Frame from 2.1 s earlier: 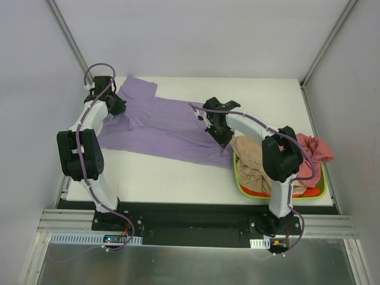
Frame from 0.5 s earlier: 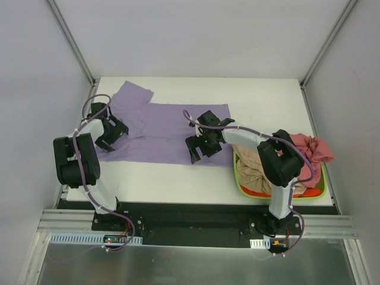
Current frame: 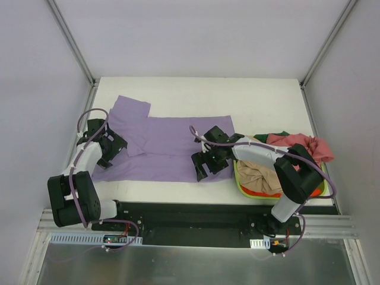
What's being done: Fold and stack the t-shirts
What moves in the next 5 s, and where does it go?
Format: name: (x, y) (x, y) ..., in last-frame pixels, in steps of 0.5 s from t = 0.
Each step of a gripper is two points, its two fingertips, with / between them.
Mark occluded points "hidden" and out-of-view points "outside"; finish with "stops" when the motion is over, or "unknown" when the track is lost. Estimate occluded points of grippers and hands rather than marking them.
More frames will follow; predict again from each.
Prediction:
robot's left gripper: (111, 163)/(125, 147) (112, 146)/(125, 131) (109, 127)/(122, 113) (127, 154)/(135, 147) (129, 156)/(132, 153) (126, 156)/(129, 153) (128, 150)/(128, 150) (135, 134)/(135, 134) (127, 146)/(132, 143) (127, 155)/(130, 153) (130, 152)/(131, 151)
robot's right gripper: (198, 180)/(213, 173) (195, 170)/(210, 163) (199, 169)/(214, 161) (201, 171)/(215, 163) (202, 171)/(217, 163) (203, 171)/(217, 163) (204, 171)/(219, 162) stops

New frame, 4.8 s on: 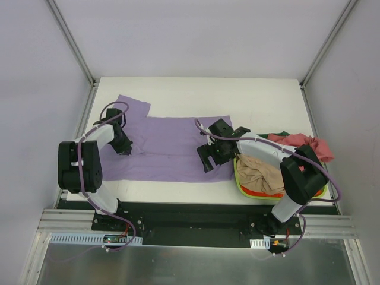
robot's left gripper: (129, 153)/(129, 153) (133, 143)/(133, 143) (132, 146)/(133, 145) (133, 147)/(135, 146) (135, 146)/(135, 146) (137, 139)/(137, 139) (145, 129)/(146, 129) (143, 129)/(159, 122) (123, 141)/(140, 130) (112, 164)/(123, 147) (101, 175)/(110, 156)
robot's right gripper: (206, 171)/(221, 163) (206, 171)/(221, 163) (206, 171)/(221, 163) (206, 171)/(221, 163) (206, 171)/(222, 163) (206, 171)/(222, 163) (207, 170)/(223, 162) (208, 169)/(223, 161) (202, 171)/(218, 162) (205, 180)/(221, 173) (199, 187)/(215, 179)

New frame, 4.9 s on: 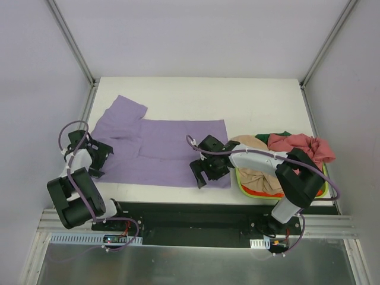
robot's left gripper: (101, 173)/(110, 155) (99, 151)/(108, 132) (100, 88)/(117, 79) (101, 94)/(118, 92) (104, 98)/(121, 98) (104, 103)/(120, 96) (109, 105)/(123, 95) (117, 111)/(132, 103) (118, 113)/(127, 109) (122, 110)/(124, 109) (125, 109)/(126, 108)
robot's right gripper: (199, 187)/(215, 179) (197, 160)/(216, 153) (206, 123)/(225, 123) (206, 128)/(225, 127) (208, 134)/(227, 133) (208, 136)/(227, 136) (209, 137)/(227, 136) (210, 138)/(229, 138) (213, 139)/(231, 138) (207, 128)/(226, 126) (208, 116)/(225, 116)

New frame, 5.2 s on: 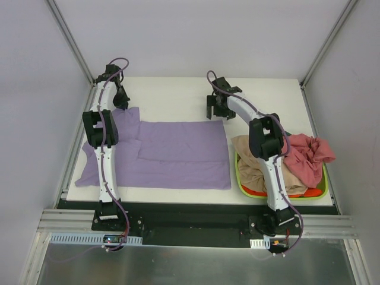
purple t-shirt: (154, 153) (154, 153) (154, 153) (154, 154) (156, 158) (156, 162) stops
robot's left gripper: (126, 109)/(127, 108) (126, 110)/(127, 110) (127, 110)/(127, 109) (125, 114)/(125, 114) (121, 129)/(122, 129) (116, 136)/(116, 136) (110, 133)/(111, 133) (110, 151)/(113, 149) (103, 148)/(122, 136) (122, 143)/(139, 132) (95, 170)/(109, 155)
robot's right gripper: (211, 118)/(227, 118) (216, 121)/(224, 121) (219, 122)/(219, 122) (215, 125)/(215, 125) (218, 133)/(218, 133) (220, 138)/(220, 138) (221, 139)/(221, 139) (222, 146)/(224, 145) (211, 148)/(228, 142) (195, 155)/(210, 149) (198, 159)/(213, 154)

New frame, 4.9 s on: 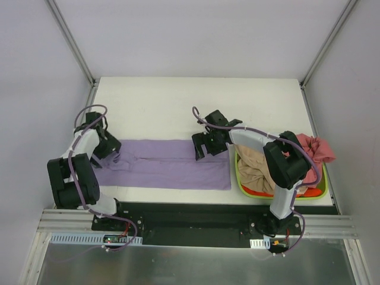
purple t-shirt: (156, 164) (156, 164) (158, 163) (159, 161) (161, 155) stops
robot's left gripper: (100, 166)/(116, 152) (92, 164)/(102, 144) (124, 142)/(140, 130) (125, 146)/(141, 135) (125, 133)/(141, 123) (101, 152)/(118, 139) (96, 165)/(111, 149) (130, 137)/(148, 128) (117, 162)/(135, 153) (107, 167)/(124, 154) (130, 148)/(148, 138)
robot's right gripper: (197, 159)/(213, 154) (198, 158)/(214, 153) (200, 157)/(216, 153) (201, 150)/(217, 149) (205, 139)/(221, 139) (205, 139)/(221, 139) (205, 139)/(221, 139) stops

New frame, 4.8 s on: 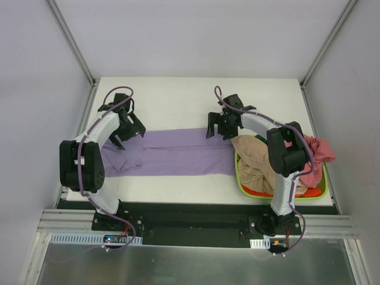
purple t-shirt: (162, 153) (162, 154) (162, 155) (161, 155) (161, 155) (162, 155) (164, 150) (167, 143) (171, 137) (173, 134) (173, 134)
robot's left gripper: (124, 148)/(141, 136) (126, 154)/(143, 145) (94, 173)/(109, 158) (102, 159)/(116, 142) (104, 168)/(119, 154) (95, 158)/(108, 140) (128, 157)/(142, 143) (128, 138)/(139, 123) (150, 100)/(157, 85) (171, 94)/(179, 80) (161, 72)/(173, 60)
robot's right gripper: (208, 137)/(224, 139) (208, 137)/(224, 139) (208, 138)/(224, 139) (208, 138)/(224, 139) (208, 138)/(224, 139) (211, 141)/(227, 142) (206, 146)/(222, 144) (202, 147)/(218, 144) (179, 177)/(193, 169) (171, 186)/(183, 175) (182, 156)/(197, 149)

